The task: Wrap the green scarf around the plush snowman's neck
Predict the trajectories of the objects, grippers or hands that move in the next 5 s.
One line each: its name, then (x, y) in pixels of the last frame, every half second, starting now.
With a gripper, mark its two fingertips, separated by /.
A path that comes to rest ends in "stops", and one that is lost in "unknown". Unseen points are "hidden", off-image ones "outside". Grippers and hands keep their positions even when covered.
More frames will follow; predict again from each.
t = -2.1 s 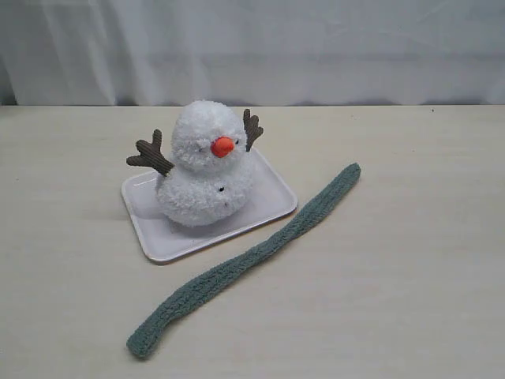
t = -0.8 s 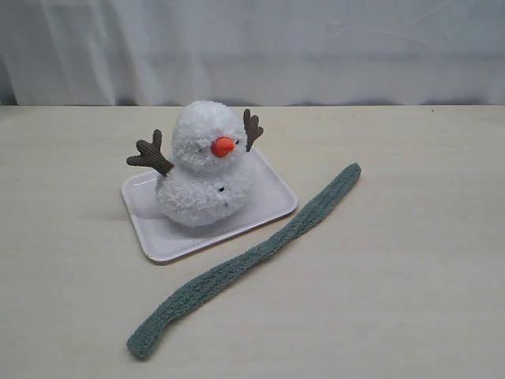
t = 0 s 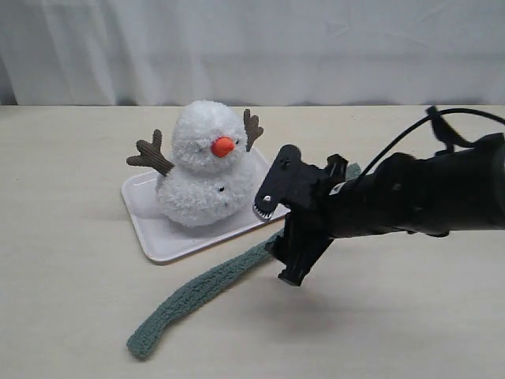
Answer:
green knitted scarf: (249, 258) (251, 261) (251, 261) (247, 254) (217, 212) (201, 138) (199, 145) (202, 145) (199, 142) stops
robot's right gripper: (270, 246)/(294, 197) (263, 262)/(267, 209) (265, 263)/(264, 221) (266, 251)/(266, 247) (217, 144)/(217, 139) (188, 59)/(189, 55) (205, 78)/(207, 71) (211, 105)/(244, 80) (219, 58)/(263, 46) (151, 134)/(187, 123) (229, 152)/(262, 141)

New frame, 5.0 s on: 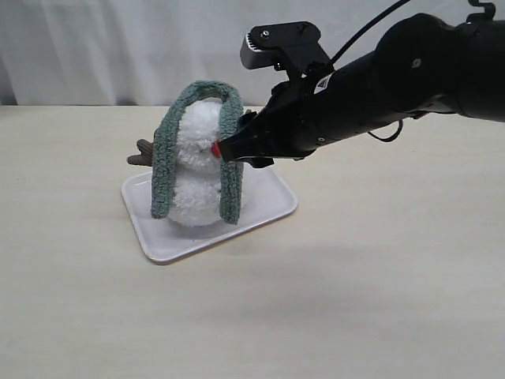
green knitted scarf: (197, 140) (197, 140) (197, 140) (202, 139) (207, 138) (211, 137) (208, 140) (208, 146) (208, 147) (208, 147) (215, 147)
robot's right gripper: (229, 152)/(262, 141) (241, 169)/(273, 158) (220, 194)/(252, 183) (235, 193)/(239, 191) (249, 127)/(252, 125) (279, 149)/(282, 148) (271, 171)/(281, 164) (265, 171)/(300, 153) (158, 178)/(203, 162) (139, 182)/(181, 171) (164, 185)/(168, 184)

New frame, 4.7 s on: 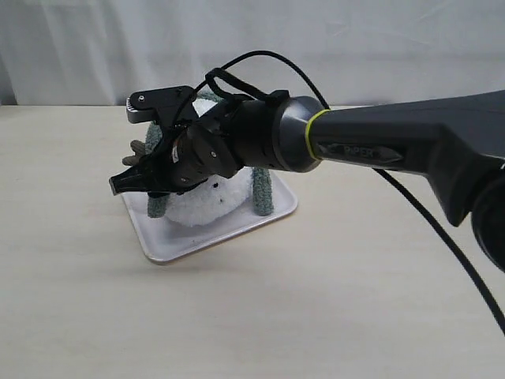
green knitted scarf: (208, 147) (220, 147) (237, 154) (237, 167) (241, 167) (238, 167) (235, 167) (233, 168) (232, 171) stops
white plush snowman: (204, 164) (219, 164) (226, 167) stops
white rectangular tray: (209, 204) (218, 205) stops
robot's right gripper: (145, 182)/(175, 174) (183, 187)/(186, 186) (226, 181)/(228, 178) (220, 211)/(223, 209) (230, 224)/(233, 217) (197, 158)/(217, 138) (186, 112)/(189, 111) (182, 145)/(185, 143) (187, 157)/(197, 148) (211, 98)/(236, 83) (220, 67)/(239, 66)

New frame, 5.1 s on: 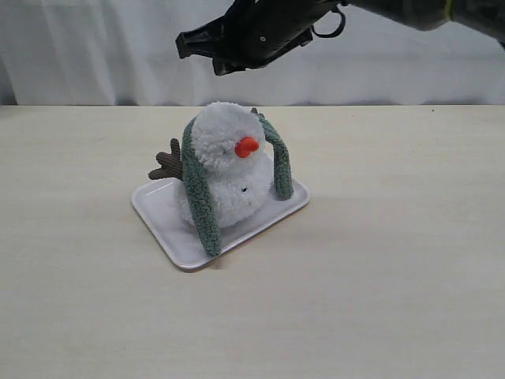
green knitted scarf: (232, 172) (235, 173) (238, 174) (245, 176) (248, 175) (249, 175) (249, 175) (249, 175) (249, 175) (249, 182) (250, 189)
white plush snowman: (226, 167) (229, 169) (231, 171) (237, 174) stops
white rectangular tray: (220, 207) (220, 207) (220, 207) (223, 209) (230, 213) stops
robot's right gripper: (215, 67)/(221, 67) (203, 95)/(206, 95) (196, 110)/(199, 109) (214, 131)/(217, 130) (211, 87)/(214, 85) (285, 79)/(288, 78) (341, 152)/(347, 151) (315, 166)/(344, 157) (293, 163)/(319, 150) (283, 160)/(285, 159) (282, 212)/(283, 211)

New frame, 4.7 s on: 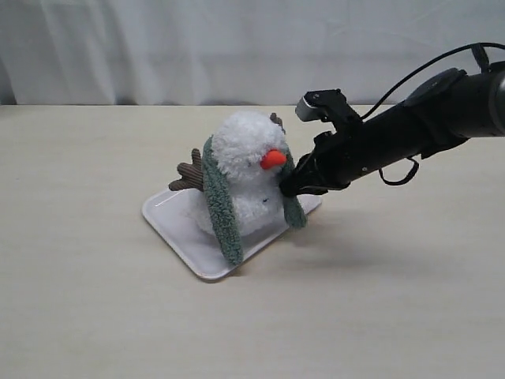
green knitted scarf: (249, 187) (250, 191) (251, 194) (251, 195) (250, 196) (246, 199) (251, 202) (256, 206) (262, 206) (275, 191) (283, 182)
white plush snowman: (240, 175) (240, 177) (241, 179) (241, 179) (239, 180) (235, 183) (241, 185) (247, 188) (256, 187) (272, 172) (283, 163)
white rectangular tray: (232, 214) (233, 216) (233, 218) (234, 219) (233, 220) (230, 225) (239, 227) (247, 228) (256, 226) (272, 208) (281, 198)
robot's right gripper: (282, 186)/(284, 185) (280, 209)/(289, 206) (294, 197)/(318, 192) (321, 175)/(345, 175) (313, 199)/(332, 200) (309, 215)/(313, 215) (334, 212)/(339, 213) (341, 223)/(345, 225) (348, 226)/(352, 229) (359, 221)/(363, 224) (361, 219)/(365, 223)

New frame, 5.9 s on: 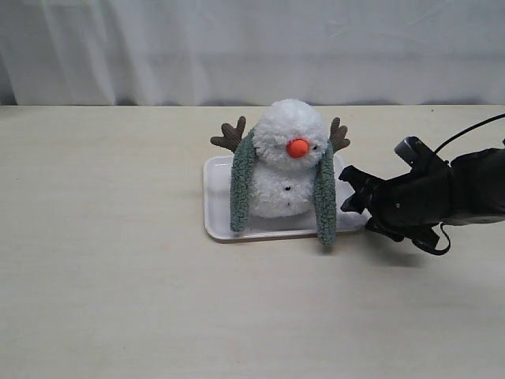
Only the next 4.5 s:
robot's right gripper: (343, 208)/(367, 227) (350, 205)/(377, 223) (358, 158)/(384, 169) (305, 135)/(329, 137) (241, 206)/(275, 202) (236, 214)/(268, 210) (227, 219)/(259, 214) (211, 206)/(240, 199) (221, 208)/(224, 207) (216, 171)/(219, 170)

